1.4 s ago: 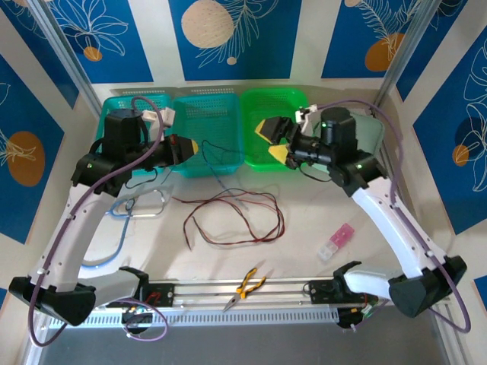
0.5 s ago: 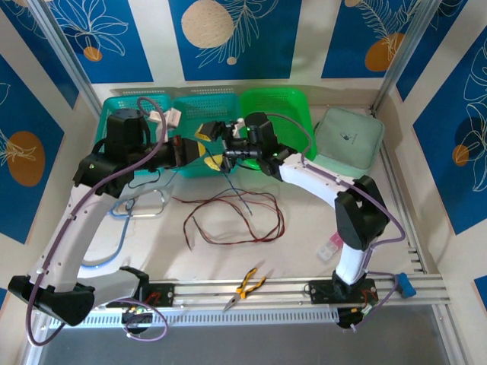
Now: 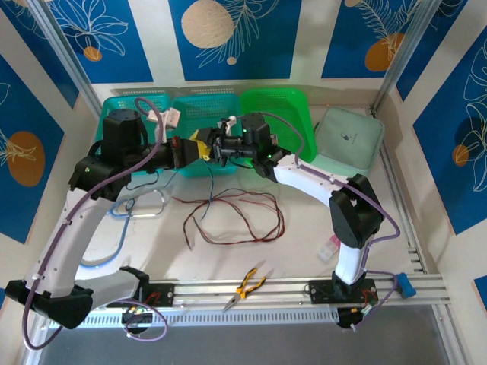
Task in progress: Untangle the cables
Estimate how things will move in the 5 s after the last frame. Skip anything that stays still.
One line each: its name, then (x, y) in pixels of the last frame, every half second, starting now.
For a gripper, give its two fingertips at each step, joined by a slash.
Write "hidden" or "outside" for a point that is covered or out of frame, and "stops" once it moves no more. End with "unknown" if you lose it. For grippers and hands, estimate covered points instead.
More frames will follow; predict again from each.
blue wire: (196, 169) (197, 168) (198, 168) (199, 167) (204, 160) (209, 154) (212, 150) (183, 154) (132, 196) (128, 197) (123, 197)
black wire: (199, 167) (201, 168) (203, 168) (205, 169) (237, 154) (268, 139) (295, 127) (342, 125) (355, 129) (352, 128) (350, 127)
robot's left gripper: (204, 150)/(205, 150) (205, 149)/(206, 149) (206, 149)/(207, 149) (206, 150)/(207, 150) (206, 150)/(207, 150) (203, 151)/(203, 151) (186, 153)/(187, 153) (153, 165)/(154, 165) (139, 163)/(140, 163) (119, 166)/(120, 166) (108, 168)/(109, 167)
robot's right gripper: (190, 140)/(193, 148) (186, 145)/(192, 163) (181, 152)/(187, 171) (172, 156)/(175, 170) (188, 151)/(188, 152) (248, 111)/(248, 112) (323, 96)/(323, 97) (366, 94)/(366, 95) (379, 99)/(379, 100) (393, 110)/(393, 111) (399, 116)/(399, 117)

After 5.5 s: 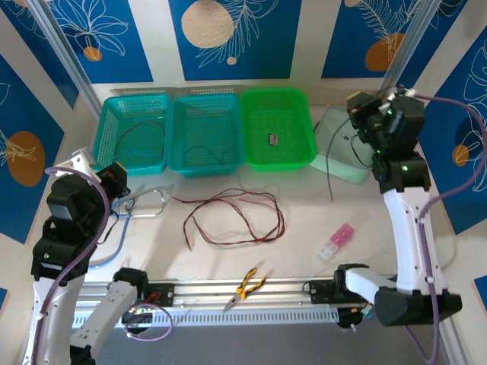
blue wire: (118, 198) (119, 195) (120, 195) (122, 195) (124, 195) (129, 191) (135, 186) (139, 183) (140, 184) (142, 180) (155, 159)
black wire: (347, 125) (306, 90) (284, 107) (274, 121) (271, 134) (272, 138) (274, 133) (277, 132) (280, 133) (285, 129) (283, 125)
robot's left gripper: (117, 164)/(118, 163) (122, 159)/(123, 159) (124, 159)/(125, 159) (127, 160)/(128, 159) (129, 161)/(130, 160) (135, 156)/(136, 155) (140, 151)/(141, 150) (142, 149)/(143, 149) (140, 150)/(141, 150) (143, 150)/(144, 150) (153, 125)/(154, 125)
robot's right gripper: (355, 97)/(355, 98) (308, 53)/(309, 54) (279, 77)/(280, 78) (270, 122)/(271, 123) (267, 129)/(268, 130) (267, 133)/(268, 133) (267, 125)/(268, 125) (273, 130)/(274, 131) (276, 132)/(283, 132) (276, 122)/(290, 122) (282, 116)/(298, 117)

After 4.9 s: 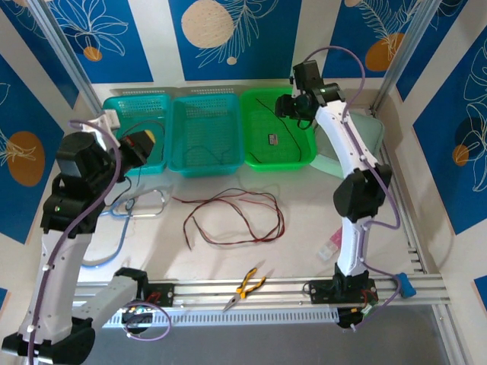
blue wire: (151, 166) (168, 131) (180, 132) (193, 134) (203, 136) stops
robot's left gripper: (150, 134)/(151, 134) (169, 99)/(170, 99) (184, 85)/(184, 85) (205, 100)/(206, 100) (213, 131)/(214, 131) (199, 136)/(213, 131) (193, 125)/(210, 122) (185, 174)/(201, 172) (173, 210)/(186, 205) (168, 226)/(180, 219) (168, 226)/(180, 220)
robot's right gripper: (281, 112)/(297, 113) (291, 133)/(307, 135) (304, 140)/(320, 145) (306, 154)/(321, 160) (306, 162)/(321, 168) (306, 163)/(321, 169) (295, 177)/(310, 182) (263, 213)/(278, 211) (248, 222)/(257, 218) (217, 235)/(221, 227) (218, 245)/(220, 241)

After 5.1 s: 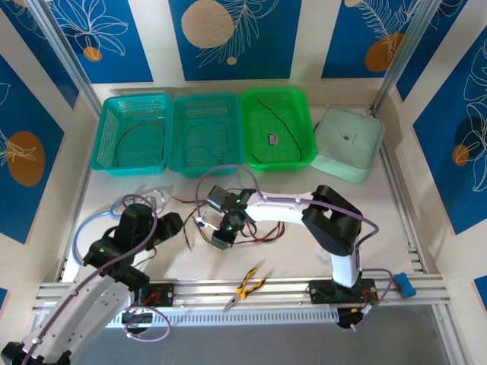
black wire: (242, 230) (242, 230) (244, 221) (246, 211) (247, 202) (255, 162) (256, 140) (244, 158) (240, 162) stops
red wire: (244, 230) (244, 230) (246, 221) (247, 211) (248, 202) (255, 168) (256, 141) (246, 160) (241, 164) stops
robot's left gripper: (168, 226)/(180, 220) (168, 228)/(180, 221) (168, 226)/(180, 219) (162, 202)/(176, 196) (170, 171)/(184, 168) (186, 161)/(199, 157) (202, 152)/(210, 149) (214, 136)/(220, 133) (223, 125)/(227, 121) (228, 123)/(232, 118) (223, 112)/(226, 106)
robot's right gripper: (218, 245)/(220, 242) (219, 247)/(221, 243) (220, 246)/(221, 244) (220, 235)/(220, 235) (230, 191)/(231, 191) (250, 147)/(250, 147) (253, 132)/(253, 132) (242, 147)/(242, 147) (238, 151)/(238, 151) stops

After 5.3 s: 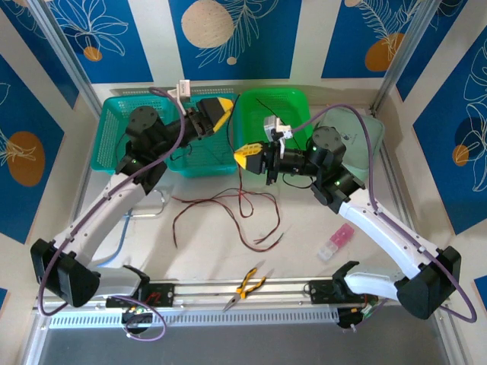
black wire: (240, 163) (237, 167) (239, 165) (240, 164) (248, 156) (243, 159) (233, 163) (238, 160) (263, 141) (306, 123) (339, 109)
red wire: (240, 166) (237, 167) (239, 166) (241, 165) (249, 158) (244, 160) (234, 164) (237, 160) (234, 156) (196, 203) (162, 224)
robot's left gripper: (229, 111)/(231, 103) (231, 116)/(233, 109) (231, 119)/(233, 110) (231, 116)/(232, 113) (226, 118)/(226, 117) (228, 117)/(230, 112) (230, 118)/(231, 114) (229, 116)/(229, 116) (196, 124)/(196, 124) (159, 162)/(160, 162) (138, 175)/(138, 174)
robot's right gripper: (236, 154)/(236, 154) (233, 153)/(233, 153) (233, 153)/(233, 152) (236, 152)/(236, 152) (245, 144)/(245, 144) (242, 147)/(242, 147) (228, 150)/(228, 150) (234, 145)/(234, 145) (270, 129)/(270, 128) (319, 110)/(319, 109) (354, 99)/(354, 98)

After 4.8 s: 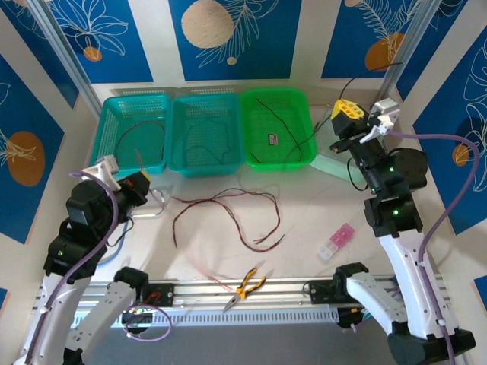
black wire: (332, 113) (339, 102) (303, 95) (281, 116) (280, 137) (278, 142) stops
red wire: (174, 232) (153, 208) (163, 168) (161, 155) (159, 152) (161, 153) (159, 146) (148, 126) (131, 100) (129, 82) (128, 90)
robot's left gripper: (145, 172)/(146, 172) (135, 163)/(135, 163) (138, 113)/(139, 112) (139, 103)/(139, 103) (138, 103)/(138, 102) (140, 104)/(141, 104) (139, 99)/(139, 99) (126, 81)/(127, 81) (116, 51)/(117, 51) (114, 23)/(115, 23) (115, 30)/(115, 30)
robot's right gripper: (341, 101)/(341, 101) (347, 89)/(347, 89) (301, 71)/(301, 71) (272, 101)/(272, 101) (263, 130)/(263, 130) (263, 142)/(264, 142) (258, 129)/(272, 130) (256, 135)/(274, 134) (258, 146)/(282, 144) (262, 152)/(287, 150) (264, 151)/(288, 148)

